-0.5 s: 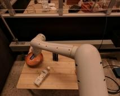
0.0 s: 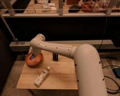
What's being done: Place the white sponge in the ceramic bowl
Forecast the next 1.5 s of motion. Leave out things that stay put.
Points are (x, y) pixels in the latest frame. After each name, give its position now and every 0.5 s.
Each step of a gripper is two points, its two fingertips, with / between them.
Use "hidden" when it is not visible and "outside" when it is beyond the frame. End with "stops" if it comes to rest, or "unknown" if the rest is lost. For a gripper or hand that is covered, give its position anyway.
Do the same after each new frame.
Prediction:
white and blue sponge: (33, 57) (33, 57) (33, 57) (34, 60)
robot gripper: (32, 56)/(34, 58) (32, 56)/(34, 58) (32, 56)/(35, 58) (30, 53)/(39, 61)

